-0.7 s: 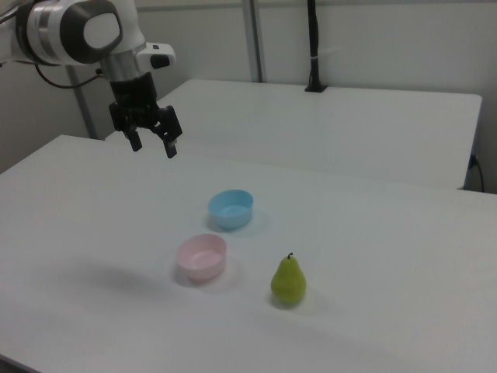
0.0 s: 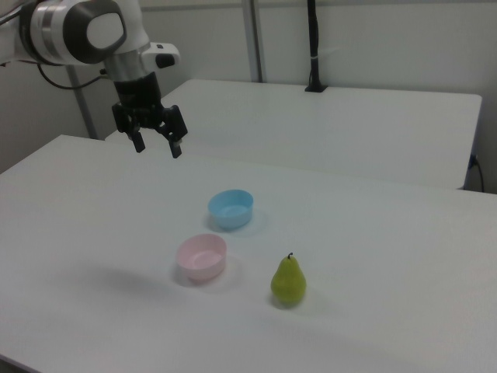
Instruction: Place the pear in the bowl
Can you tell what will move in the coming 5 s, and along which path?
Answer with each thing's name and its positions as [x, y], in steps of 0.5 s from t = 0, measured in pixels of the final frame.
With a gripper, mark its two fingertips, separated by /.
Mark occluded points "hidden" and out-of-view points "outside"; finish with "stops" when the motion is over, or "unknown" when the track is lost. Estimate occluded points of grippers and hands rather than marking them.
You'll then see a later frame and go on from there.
green pear: [288, 281] [288, 281] [290, 281] [292, 281] [294, 281] [282, 265] [264, 252] [238, 250] [212, 248] [196, 248] [193, 252]
gripper: [176, 156]/[143, 151] [229, 176]/[192, 170] [283, 227]/[245, 219] [306, 270]/[268, 262] [311, 284]/[281, 278] [310, 283]/[283, 278] [272, 251]/[247, 245] [223, 230]/[203, 224] [208, 240]/[188, 234] [214, 245]/[185, 236] [211, 211]/[181, 204]

